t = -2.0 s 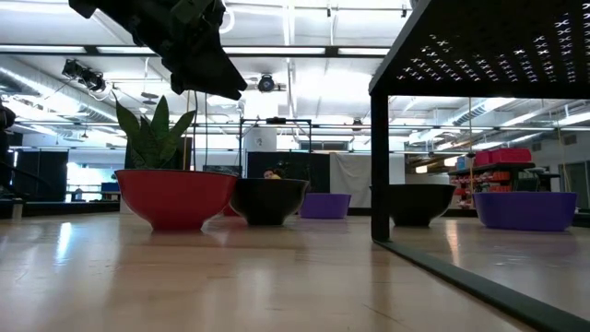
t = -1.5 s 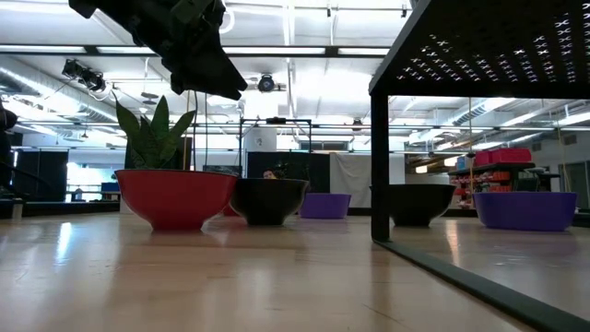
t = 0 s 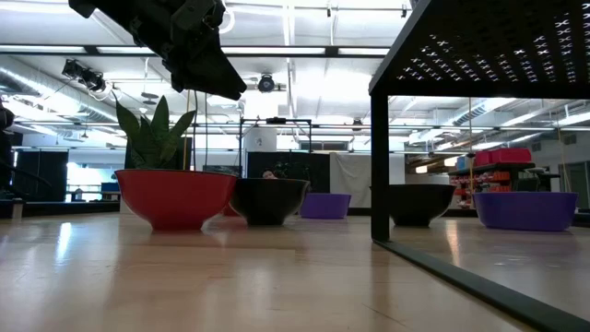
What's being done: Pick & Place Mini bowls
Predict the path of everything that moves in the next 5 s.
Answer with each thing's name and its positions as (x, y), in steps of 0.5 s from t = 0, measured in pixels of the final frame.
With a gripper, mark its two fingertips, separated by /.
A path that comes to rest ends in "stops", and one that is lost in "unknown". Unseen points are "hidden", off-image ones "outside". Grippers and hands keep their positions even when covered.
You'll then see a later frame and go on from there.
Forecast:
robot's left gripper: (240, 97)/(245, 89) (240, 97)/(245, 89) (240, 97)/(245, 89) (240, 97)/(245, 89) (240, 97)/(245, 89) (240, 99)/(245, 93) (229, 119)/(235, 115) stops
robot's right gripper: outside outside outside outside outside outside (409, 81)/(409, 82) (496, 163)/(502, 161) (501, 201)/(511, 200) (502, 207)/(512, 205) (494, 203)/(509, 201)

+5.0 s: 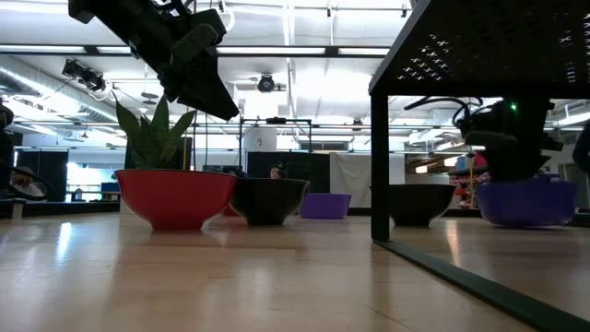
purple bowl: (526, 202) (527, 200) (528, 197) (530, 200) (522, 210) (494, 210) (472, 168) (437, 85) hidden hidden hidden
robot's right gripper: (494, 203)/(509, 201) (502, 204)/(516, 202) (498, 207)/(508, 206) (493, 206)/(506, 205) (497, 207)/(508, 206) (502, 206)/(502, 206) (486, 167)/(486, 167) (447, 59)/(447, 59) outside outside outside

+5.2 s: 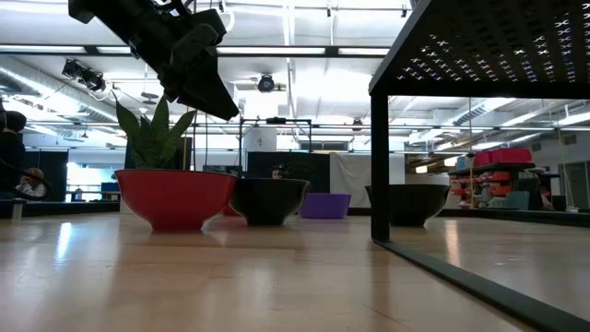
red bowl: (233, 201) (233, 201) (233, 201) (233, 201) (233, 201) (233, 201) (233, 201) (233, 201) (233, 201) (233, 201) (240, 191)
robot's left gripper: (230, 117)/(236, 113) (230, 117)/(236, 113) (230, 117)/(236, 113) (230, 117)/(236, 113) (230, 116)/(236, 113) (230, 116)/(236, 113) (195, 140)/(204, 141) (219, 149)/(224, 148) (232, 187)/(234, 194) (230, 198)/(230, 203) (232, 198)/(232, 201)
robot's right gripper: outside outside outside outside outside (310, 38)/(313, 41) (324, 94)/(328, 97) (328, 95)/(330, 101) stops

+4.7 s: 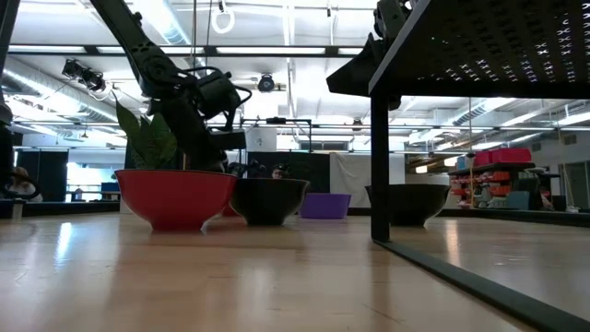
red bowl: (233, 201) (244, 184) (268, 145) (296, 98) (301, 92) (305, 86) (319, 88) (338, 97) hidden hidden hidden
robot's left gripper: (231, 198)/(231, 202) (236, 196)/(236, 196) (267, 139)/(267, 139) (288, 77)/(287, 77) (292, 73)/(291, 73) (296, 71)/(294, 70) (305, 66)/(301, 65) (316, 48)/(308, 46) (285, 74)/(281, 71) (287, 71)/(284, 68) (288, 71)/(285, 67)
robot's right gripper: (328, 91)/(330, 96) (329, 93)/(331, 98) (319, 54)/(318, 60) (339, 56)/(328, 60) (333, 69)/(323, 70) (333, 76)/(328, 76) (335, 83)/(334, 83) (345, 98)/(345, 98) outside outside outside

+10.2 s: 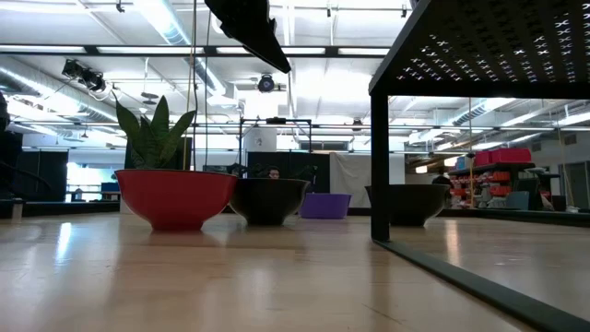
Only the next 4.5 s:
robot's left gripper: (288, 71)/(286, 67) (288, 71)/(286, 67) (288, 71)/(286, 67) (290, 93)/(290, 90) (221, 110)/(225, 107) (187, 139)/(190, 137) stops
robot's right gripper: outside outside outside outside outside (288, 91)/(290, 93) (299, 168)/(302, 167) (314, 193)/(317, 189) (319, 202)/(320, 199) (319, 204)/(320, 202)

